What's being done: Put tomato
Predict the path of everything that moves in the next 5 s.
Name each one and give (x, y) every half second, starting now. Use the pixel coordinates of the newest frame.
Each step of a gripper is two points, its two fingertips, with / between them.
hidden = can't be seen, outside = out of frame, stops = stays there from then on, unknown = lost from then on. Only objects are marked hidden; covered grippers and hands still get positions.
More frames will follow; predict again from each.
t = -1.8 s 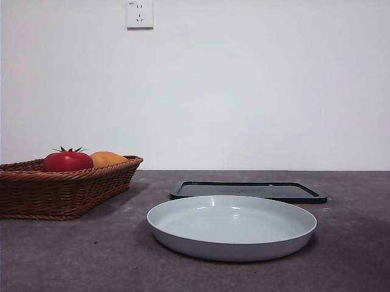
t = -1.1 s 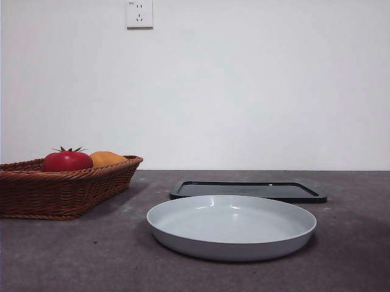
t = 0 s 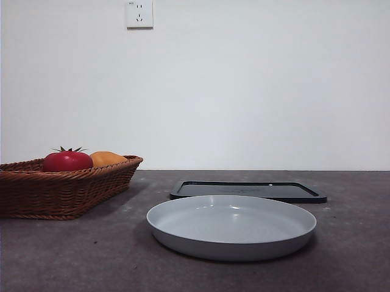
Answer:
red tomato: (68, 174) (68, 174) (68, 174) (68, 174) (68, 174) (68, 174) (67, 173) (78, 140) (116, 120) (208, 155) (219, 194)
left gripper: outside (13, 17)/(63, 0) (16, 43)/(68, 11) (12, 65)/(68, 27) (20, 94)/(75, 73) (52, 145)/(98, 138) (43, 172)/(95, 168) (55, 144)/(108, 143) (93, 127)/(147, 129) (182, 161)/(243, 165) (192, 196)/(254, 207)

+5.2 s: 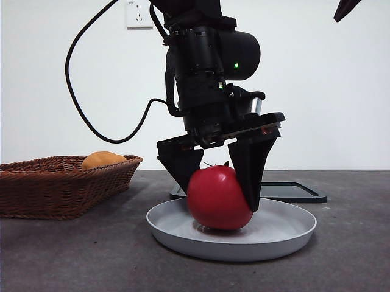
red tomato: (220, 198) (219, 202) (214, 201) (216, 202) (215, 203) (215, 201) (217, 194) (216, 165) (231, 140) (245, 166) (245, 172)
left gripper: (193, 199)/(255, 211) (199, 179)/(266, 184) outside outside outside outside outside outside outside outside outside
right gripper: (336, 21)/(389, 63) (336, 21)/(389, 63) (336, 21)/(389, 63) (336, 21)/(389, 63) (307, 24)/(359, 66) (206, 127)/(264, 142) (180, 203)/(245, 193) (185, 179)/(242, 166) (208, 150)/(250, 144) (226, 175)/(262, 171) (225, 151)/(266, 151)

